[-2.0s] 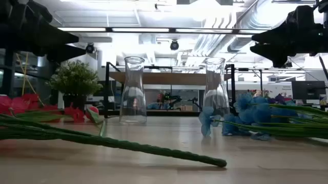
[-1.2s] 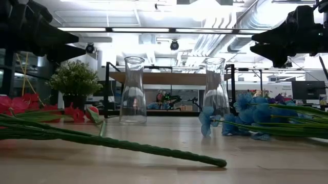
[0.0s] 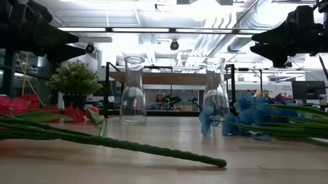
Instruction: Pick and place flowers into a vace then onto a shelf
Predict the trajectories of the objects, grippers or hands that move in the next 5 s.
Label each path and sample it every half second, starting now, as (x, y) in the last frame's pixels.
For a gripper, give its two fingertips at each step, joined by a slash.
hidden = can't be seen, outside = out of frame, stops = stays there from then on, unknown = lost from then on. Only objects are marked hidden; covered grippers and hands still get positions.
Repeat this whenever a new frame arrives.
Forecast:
robot's left gripper: (86, 53)/(79, 40) (86, 53)/(79, 40) (84, 5)/outside outside outside outside outside outside outside outside outside
robot's right gripper: (252, 39)/(249, 49) (252, 39)/(249, 49) outside/(261, 9) outside outside outside outside outside outside outside outside

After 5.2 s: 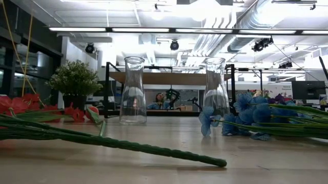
blue flower bouquet: (268, 119) (268, 119) (268, 119) (267, 119) (267, 119) (265, 119) (262, 118) (246, 97) (223, 62) (200, 27) hidden
robot's right gripper: outside outside outside outside outside outside outside outside outside (308, 18)/(307, 19) outside

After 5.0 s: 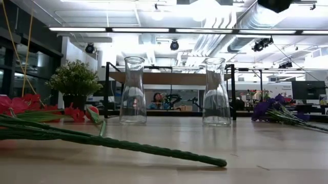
blue flower bouquet: hidden hidden (228, 3) (226, 3) (216, 4) (210, 6) (210, 7) (209, 10) (204, 15) (202, 20) (202, 25)
robot's right gripper: outside outside outside outside (213, 0)/(214, 1) (207, 13)/(207, 13) (208, 11)/(209, 11) (207, 21)/(207, 21) (203, 29)/(203, 29) (203, 33)/(203, 33) (204, 38)/(205, 38)

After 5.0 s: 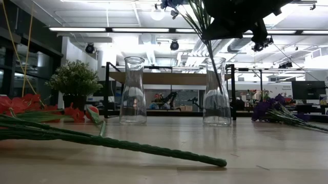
blue flower bouquet: (202, 25) (202, 29) (202, 32) (202, 36) (206, 39) (209, 41) stops
robot's right gripper: (204, 38)/(205, 38) (205, 44)/(205, 44) (204, 47)/(206, 47) (203, 40)/(208, 43) (210, 43)/(216, 48) (231, 43)/(233, 52) (280, 38)/(276, 53) outside/(327, 60) outside outside outside

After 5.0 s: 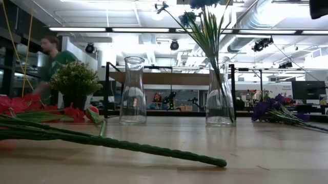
robot's right gripper: outside (304, 49)/(308, 54) (293, 42)/(297, 49) (279, 24)/(281, 32) (277, 19)/(278, 27) (285, 15)/(288, 21) (292, 25)/(297, 30) (303, 50)/(314, 53) (286, 74)/(300, 78) (280, 85)/(295, 89) (279, 87)/(294, 90)

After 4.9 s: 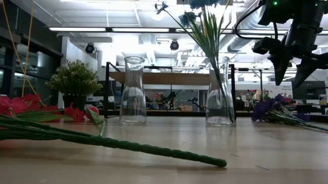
purple flower bouquet: (281, 112) (281, 112) (281, 112) (284, 113) (286, 113) (284, 112) (284, 102) (274, 79) (258, 51) (251, 6) (240, 2)
robot's right gripper: (279, 86)/(294, 89) (280, 97)/(295, 99) (280, 109)/(296, 109) (297, 127)/(315, 127) (299, 130)/(312, 130) (306, 129)/(307, 129) (307, 111)/(308, 112) (288, 91)/(288, 92) (253, 60)/(254, 60) (245, 8)/(246, 8) (240, 4)/(240, 4)

